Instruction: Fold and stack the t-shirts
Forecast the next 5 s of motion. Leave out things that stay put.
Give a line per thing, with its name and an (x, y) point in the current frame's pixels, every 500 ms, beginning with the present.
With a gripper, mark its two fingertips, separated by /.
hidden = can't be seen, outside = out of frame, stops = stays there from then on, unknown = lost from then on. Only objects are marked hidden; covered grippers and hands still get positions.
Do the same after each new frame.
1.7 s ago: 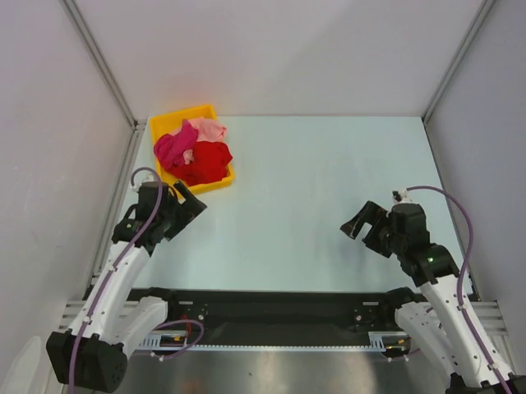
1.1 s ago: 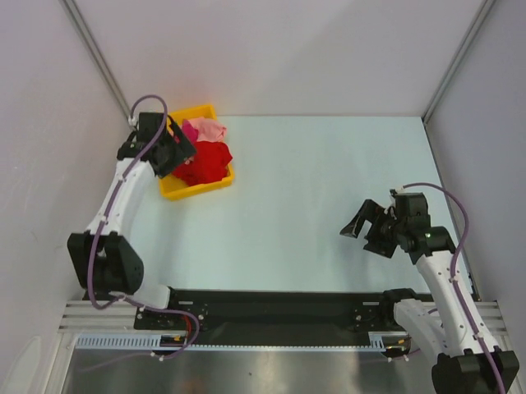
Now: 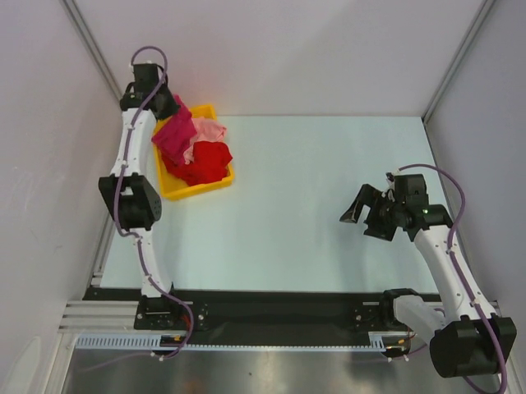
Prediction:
magenta t-shirt: (175, 134) (220, 183) (265, 232) (275, 242) (273, 233) (274, 219) (279, 203) (284, 187) (284, 218) stops
robot's left gripper: (177, 111)/(177, 111) (192, 114)/(215, 109) (218, 230)/(237, 226) (257, 238)/(273, 239) (260, 235)/(274, 236) (211, 190)/(231, 191) (201, 196)/(222, 195) (192, 200)/(215, 199) (220, 207)/(245, 207) (207, 216)/(231, 211) (220, 207)/(241, 205)
robot's right gripper: (341, 219)/(364, 232) (331, 220)/(353, 232) (314, 227)/(329, 234) (314, 254)/(331, 260) (324, 263)/(324, 263) (348, 125)/(348, 125) (326, 41)/(326, 41) (332, 60)/(332, 60) (367, 208)/(391, 222) (336, 201)/(356, 213) (335, 198)/(355, 209)

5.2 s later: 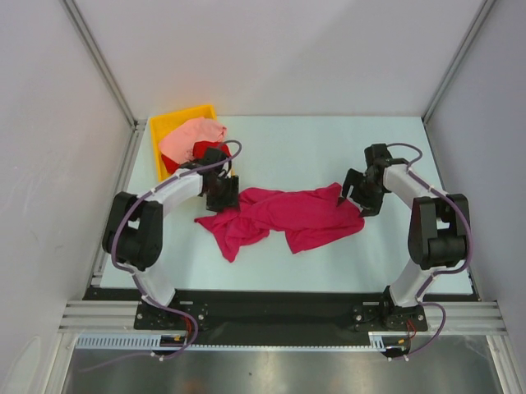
magenta t-shirt: (284, 218) (284, 218) (283, 210) (290, 190) (296, 210) (293, 219) (292, 220) stops
robot's left gripper: (224, 211)/(239, 210) (231, 204)/(231, 204) (229, 184)/(229, 184) (231, 132)/(231, 132) (225, 199)/(225, 199) (215, 217)/(239, 219) (249, 212)/(267, 214) (242, 203)/(258, 204) (236, 204)/(253, 204) (221, 201)/(235, 199) (200, 227)/(215, 219)
robot's right gripper: (338, 206)/(359, 216) (350, 213)/(361, 216) (363, 208)/(363, 208) (378, 135)/(378, 135) (365, 213)/(368, 214) (355, 236)/(369, 246) (343, 211)/(361, 220) (331, 214)/(336, 217) (331, 214)/(337, 218) (337, 213)/(337, 213) (362, 224)/(362, 224)

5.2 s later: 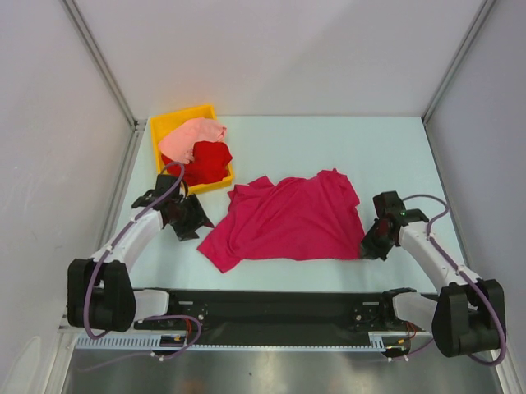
magenta t-shirt: (288, 222) (289, 222) (289, 222) (289, 222) (289, 222) (289, 222) (289, 222) (289, 222) (288, 220) (280, 182) (274, 145)
robot's left gripper: (198, 235)/(212, 226) (199, 235)/(212, 225) (200, 235)/(213, 226) (199, 234)/(211, 224) (196, 232)/(207, 223) (189, 257)/(200, 246) (199, 250)/(205, 243) (199, 249)/(207, 241) (195, 241)/(195, 241) (181, 135)/(181, 135) (168, 56)/(168, 56)
robot's right gripper: (361, 257)/(361, 257) (353, 271)/(360, 277) (353, 264)/(361, 275) (355, 268)/(359, 276) (359, 269)/(359, 269) (363, 261)/(363, 261) (362, 261)/(362, 261) (362, 261)/(362, 261) (364, 250)/(364, 250) (388, 179)/(388, 179) (435, 126)/(435, 126)

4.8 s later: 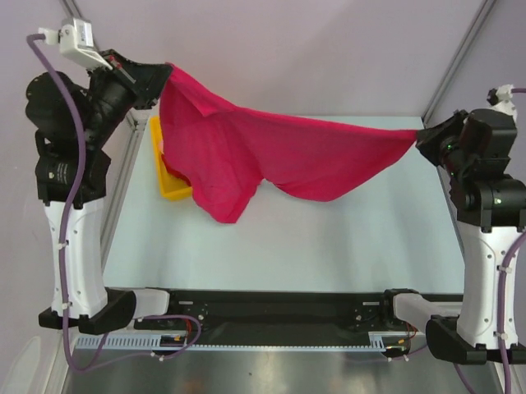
magenta t-shirt: (262, 147) (297, 142) (271, 180) (272, 209) (279, 119) (284, 206) (283, 218) (284, 219) (286, 220) (314, 233) (314, 233)
robot's left gripper: (169, 65)/(169, 65) (145, 27)/(145, 27) (62, 91)/(62, 91) (180, 33)/(180, 33) (185, 39)/(185, 39) (199, 229)/(200, 228) (187, 232)/(205, 222) (198, 221)/(216, 210) (221, 219)/(224, 217) (221, 231)/(229, 228) (224, 232)/(237, 226)
robot's right gripper: (421, 133)/(421, 133) (486, 94)/(486, 94) outside (421, 90)/(421, 90) (423, 105)/(423, 105) (357, 258)/(368, 266) (346, 233)/(367, 247) (337, 186)/(359, 198) (343, 204)/(346, 205) (393, 232)/(400, 240) (301, 191)/(321, 196)

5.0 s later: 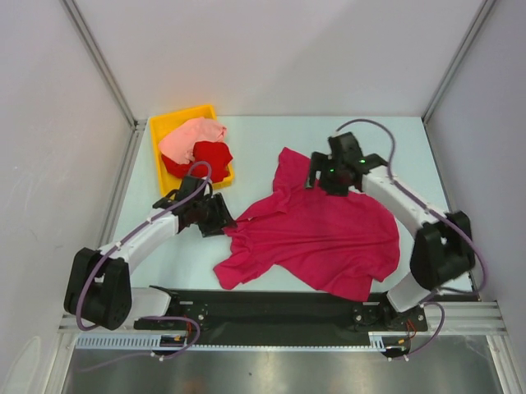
magenta t-shirt: (314, 233) (314, 233) (314, 233) (314, 233) (315, 231) (315, 230) (315, 230) (281, 151) (276, 112) (240, 130) (247, 133)
robot's left gripper: (224, 232)/(236, 226) (221, 231)/(231, 226) (214, 230)/(226, 225) (215, 227)/(231, 221) (236, 208)/(253, 206) (243, 213)/(257, 213) (254, 217)/(254, 217) (215, 85)/(215, 85) (166, 39)/(166, 39) (144, 26)/(144, 26) (123, 50)/(123, 50)
robot's right gripper: (305, 189)/(326, 194) (280, 207)/(293, 212) (273, 203)/(282, 206) (289, 202)/(289, 202) (300, 183)/(300, 183) (304, 180)/(304, 180) (303, 179)/(303, 179) (318, 94)/(318, 94) (373, 24)/(373, 24) (337, 41)/(337, 41) (333, 74)/(333, 74)

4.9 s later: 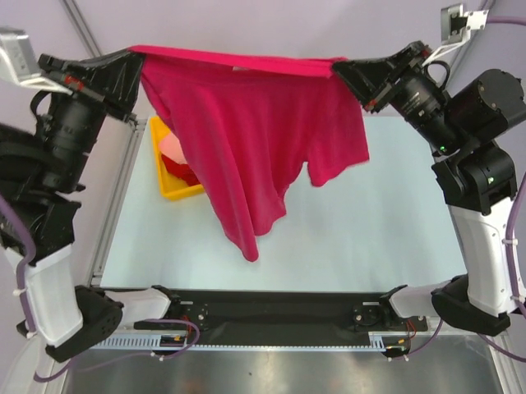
magenta t-shirt: (252, 129) (213, 165) (263, 214) (291, 219) (291, 207) (287, 207) stops
robot's left gripper: (132, 44)/(132, 44) (98, 50)/(98, 50) (272, 107)/(272, 107) (321, 130)/(321, 130) (277, 92)/(299, 94) (287, 124)/(309, 132) (251, 195)/(270, 200) (235, 224)/(252, 226) (230, 245)/(242, 245) (232, 280)/(247, 284) (241, 274)/(253, 286)
robot's right gripper: (338, 62)/(338, 62) (303, 126)/(303, 126) (352, 178)/(352, 178) (371, 204)/(371, 204) (366, 162)/(378, 175) (365, 202)/(376, 209) (363, 207)/(375, 214) (364, 207)/(371, 211) (366, 210)/(366, 210) stops

